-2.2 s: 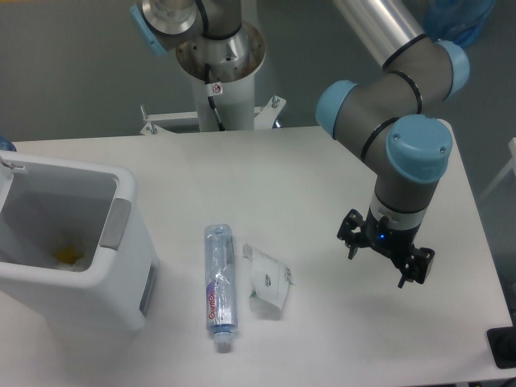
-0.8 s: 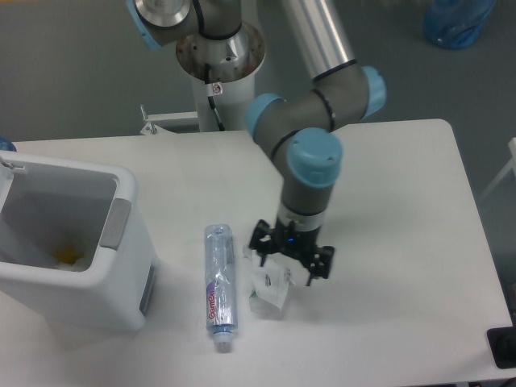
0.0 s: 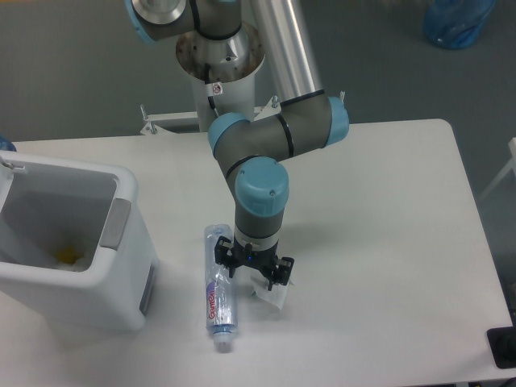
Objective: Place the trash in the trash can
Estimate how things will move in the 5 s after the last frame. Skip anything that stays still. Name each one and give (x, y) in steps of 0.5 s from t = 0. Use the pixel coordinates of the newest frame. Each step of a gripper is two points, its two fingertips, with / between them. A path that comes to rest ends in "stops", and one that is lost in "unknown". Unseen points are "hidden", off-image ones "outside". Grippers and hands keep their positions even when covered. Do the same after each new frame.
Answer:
crumpled white wrapper: (268, 281) (265, 289) (244, 300) (205, 297) (119, 251) (65, 226) (78, 245) (82, 251) stops
gripper: (270, 286)/(238, 275) (258, 286)/(258, 286) (261, 288)/(261, 288) (229, 277)/(229, 277) (167, 230)/(167, 230) (66, 186)/(59, 181) (97, 206)/(35, 165) (221, 277)/(163, 250) (274, 330)/(220, 317) (258, 348)/(208, 339) (252, 348)/(206, 340)

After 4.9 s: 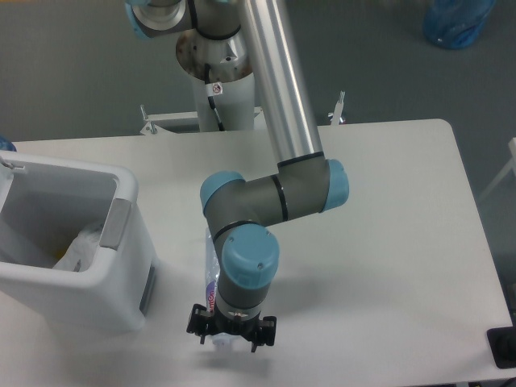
clear plastic bottle: (220, 285) (222, 286) (225, 286) (227, 292) (226, 295) (209, 285) (160, 250) (112, 214) (57, 195) (44, 231) (43, 258)
gripper: (252, 347)/(205, 340) (248, 344)/(206, 336) (229, 343)/(225, 342) (228, 345)/(228, 345) (224, 346)/(224, 346) (215, 334)/(215, 334) (159, 275)/(159, 275) (96, 216)/(96, 216) (12, 182)/(12, 182) (15, 216)/outside (114, 265)/(59, 213)

